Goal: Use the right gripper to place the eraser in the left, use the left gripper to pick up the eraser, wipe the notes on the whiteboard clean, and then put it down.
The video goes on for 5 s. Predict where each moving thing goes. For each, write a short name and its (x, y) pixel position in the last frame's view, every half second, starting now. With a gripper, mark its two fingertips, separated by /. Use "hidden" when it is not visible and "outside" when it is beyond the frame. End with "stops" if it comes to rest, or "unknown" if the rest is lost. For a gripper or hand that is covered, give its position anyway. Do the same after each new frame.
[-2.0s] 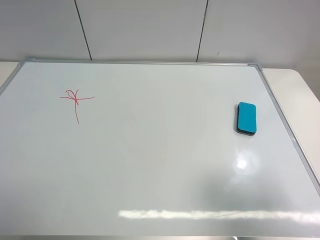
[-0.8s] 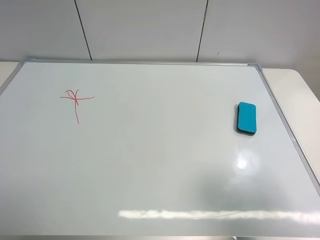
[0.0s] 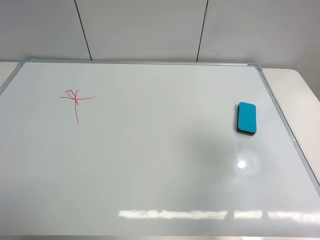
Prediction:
teal whiteboard eraser: (246, 119) (246, 119) (246, 119) (246, 119) (246, 119) (246, 119) (225, 118) (167, 128) (98, 143) (66, 148) (52, 148)
right gripper: outside outside (287, 103)/(290, 105) (260, 112)/(263, 113) (249, 111)/(251, 112) (247, 116)/(250, 117) (225, 119)/(228, 120) (167, 128)/(170, 130) (98, 143)/(101, 144) (68, 143)/(71, 144) (55, 136)/(58, 137)

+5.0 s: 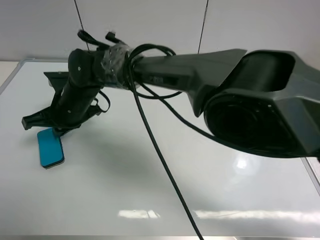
right gripper: (54, 136)/(58, 136) (101, 92)/(104, 93) (158, 56)/(160, 58) (230, 52)/(231, 53) outside outside outside outside outside outside outside

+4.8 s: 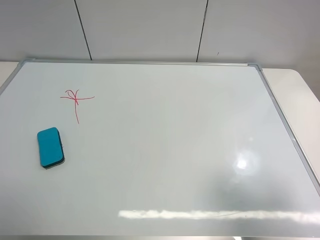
left gripper: outside outside outside outside outside (28, 122)/(0, 137) (47, 131)/(5, 146) (62, 138)/(15, 153) (74, 142)/(29, 154) (67, 142)/(40, 149) (64, 142)/(43, 148)

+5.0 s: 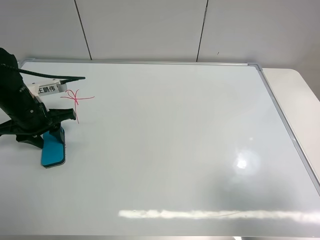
teal whiteboard eraser: (54, 146) (47, 118) (40, 90) (49, 88) (62, 99) (86, 103) (93, 103) (68, 96) (50, 92) (56, 104) (60, 122)
left gripper: (63, 143)/(43, 148) (57, 115)/(37, 118) (51, 87)/(30, 88) (58, 85)/(41, 85) (69, 96)/(55, 96) (94, 101)/(80, 99) (101, 101)/(87, 100) (75, 94)/(60, 95) (58, 90)/(43, 91) (65, 103)/(49, 102) (69, 121)/(52, 120)

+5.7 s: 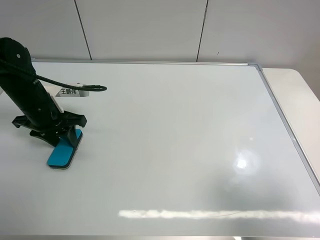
teal whiteboard eraser: (66, 149) (58, 143) (51, 138) (48, 136) stops
left gripper: (75, 146)/(57, 146) (70, 137)/(43, 137) (65, 127)/(28, 128) (56, 119)/(15, 117) outside outside outside outside outside outside outside

